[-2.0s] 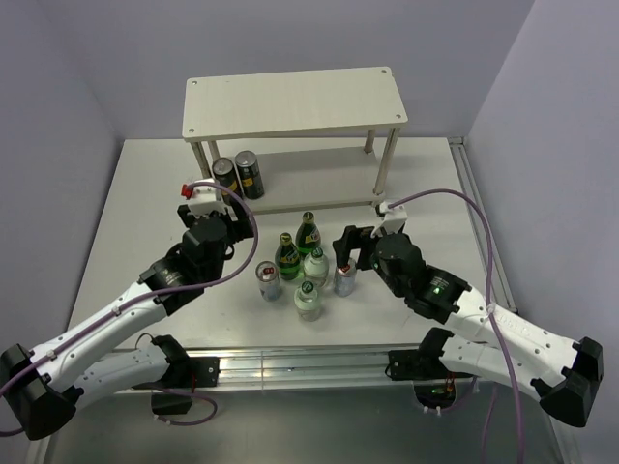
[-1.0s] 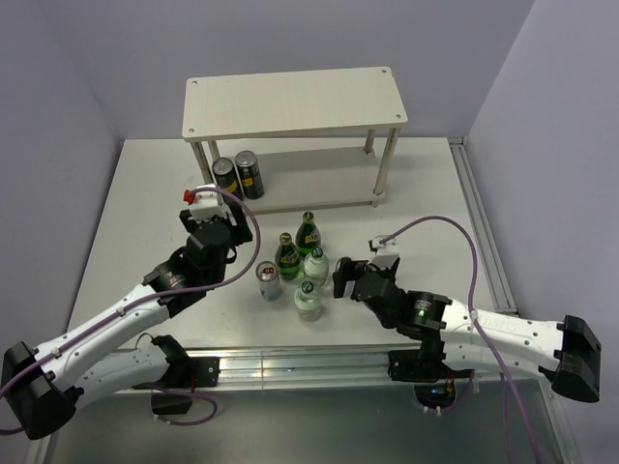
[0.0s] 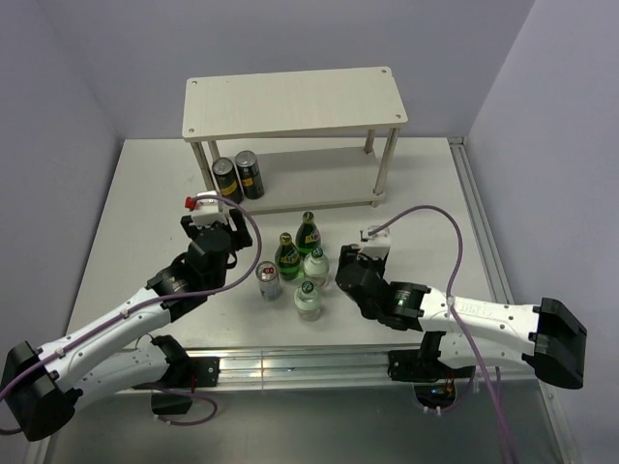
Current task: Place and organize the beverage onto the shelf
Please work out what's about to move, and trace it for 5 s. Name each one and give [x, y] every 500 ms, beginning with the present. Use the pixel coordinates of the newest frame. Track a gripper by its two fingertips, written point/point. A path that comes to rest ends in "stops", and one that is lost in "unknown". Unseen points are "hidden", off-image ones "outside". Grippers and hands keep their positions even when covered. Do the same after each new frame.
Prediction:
silver and blue can: hidden [359, 201] [347, 183] hidden hidden [348, 167] stops
robot's right gripper: [342, 256]/[364, 257] [358, 186]/[379, 191] [345, 165]/[365, 170] [342, 156]/[361, 162] [336, 155]/[366, 164] [329, 175]/[363, 182] [308, 286]/[345, 281] [302, 285]/[340, 283] [306, 292]/[343, 282] [278, 301]/[313, 285] [294, 282]/[320, 275]

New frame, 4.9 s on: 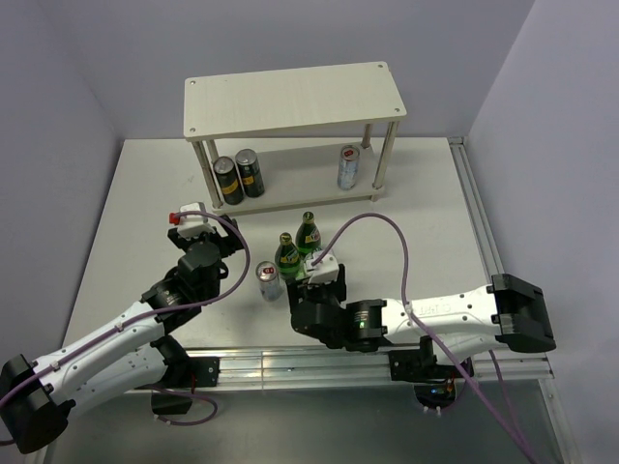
clear glass bottle: hidden hidden hidden [338, 167] [352, 93] [364, 80] [367, 77] stops
robot's right gripper: [292, 284]/[322, 275] [299, 276]/[310, 273] [302, 267]/[313, 264] [337, 143]/[351, 143] [356, 47]/[370, 48] [364, 40]/[378, 40] [371, 30]/[384, 31] [347, 40]/[388, 43] [356, 49]/[397, 52] [334, 157]/[374, 153] [314, 256]/[349, 249]

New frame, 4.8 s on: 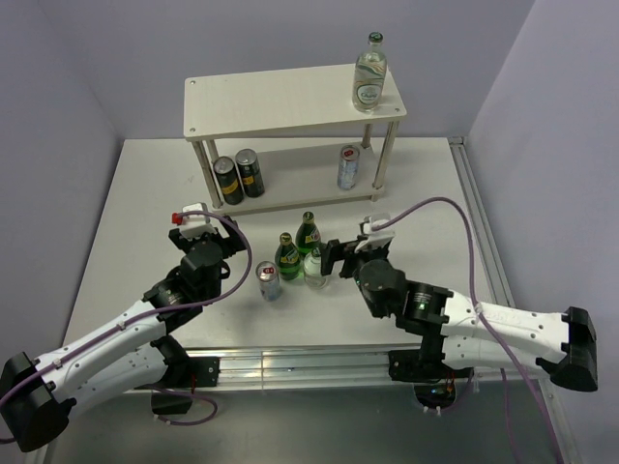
clear glass bottle: [316, 268] [316, 268] [316, 268] [316, 268] [317, 265] [317, 239] [317, 177] [317, 116] [330, 85] [337, 80] [338, 77]
robot's right gripper: [322, 242]/[357, 236] [305, 259]/[339, 252] [303, 255]/[330, 250] [307, 250]/[323, 248] [309, 248]/[322, 246] [316, 234]/[326, 232] [307, 188]/[320, 186] [316, 66]/[331, 66] [330, 38]/[344, 38] [336, 32]/[349, 33] [333, 30]/[347, 31]

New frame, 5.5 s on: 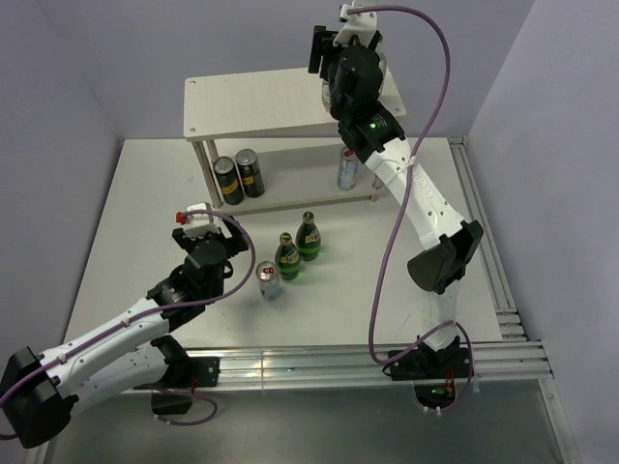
green glass bottle: [308, 239] [308, 239] [308, 239] [308, 239] [308, 239] [308, 239] [308, 239] [308, 239] [308, 239] [309, 237] [309, 225]
robot's left gripper: [205, 230]/[237, 222] [205, 230]/[236, 222] [208, 230]/[239, 224] [215, 231]/[246, 226] [225, 232]/[255, 231] stops
robot's right gripper: [320, 41]/[352, 43] [327, 42]/[361, 45] [316, 143]/[359, 139] [292, 231]/[326, 223] [286, 220]/[319, 215] [293, 216]/[326, 213] [296, 224]/[328, 220] [295, 225]/[326, 221] [298, 214]/[321, 212] [303, 212]/[314, 211] [304, 200]/[315, 198]

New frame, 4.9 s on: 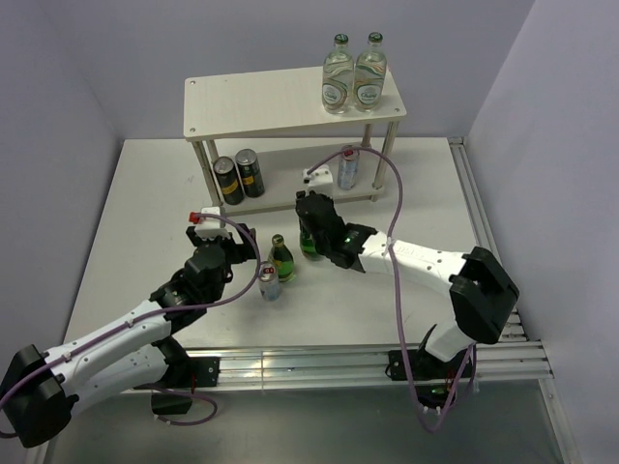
green glass bottle: [310, 234] [293, 155] [275, 106] [271, 102] [277, 98] [280, 110] [306, 145] [310, 175] [297, 201] [285, 218] [278, 221]
robot's left gripper: [222, 231]/[253, 229] [222, 231]/[253, 229] [222, 231]/[253, 229] [222, 232]/[253, 230] [223, 233]/[254, 231] [223, 232]/[254, 230] [232, 224]/[263, 231] [266, 220]/[290, 245] [280, 216]/[305, 242] [277, 208]/[304, 234] [281, 210]/[304, 231]
robot's right gripper: [305, 207]/[316, 205] [295, 116]/[309, 114] [258, 74]/[273, 69] [257, 54]/[271, 47] [267, 44]/[281, 39] [259, 63]/[274, 56] [306, 90]/[322, 84] [296, 125]/[310, 120] [280, 150]/[293, 145] [259, 179]/[271, 174] [259, 184]/[270, 178]

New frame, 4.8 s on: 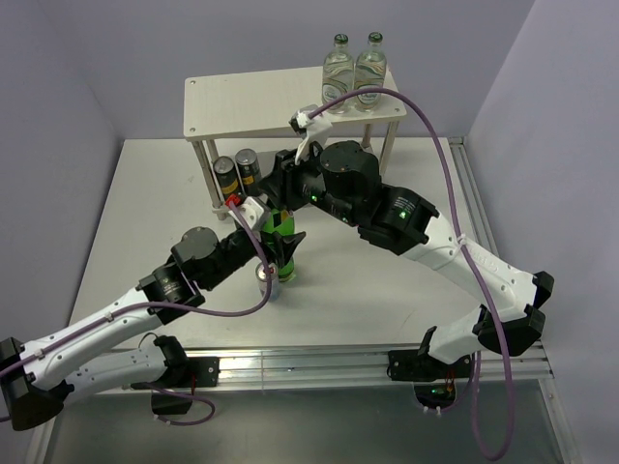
green glass bottle: [279, 221] [278, 221] [274, 218] [271, 212] [267, 204] [267, 203] [267, 198] [260, 188] [270, 201] [258, 172] [235, 130]
robot's left gripper: [280, 209]/[304, 231] [280, 210]/[303, 230] [276, 208]/[301, 227] [272, 206]/[297, 222] [271, 194]/[297, 210] [272, 192]/[298, 208] [273, 189]/[300, 204] [265, 181]/[293, 193] [261, 207]/[287, 220] [255, 190]/[282, 203] [210, 114]/[243, 118]
robot's right gripper: [258, 183]/[269, 177] [258, 185]/[269, 179] [253, 183]/[264, 177] [243, 185]/[254, 177] [221, 177]/[253, 155] [225, 174]/[258, 152] [235, 184]/[266, 158] [230, 170]/[263, 143] [347, 109]/[386, 89] [322, 137]/[363, 118] [326, 171]/[362, 153]

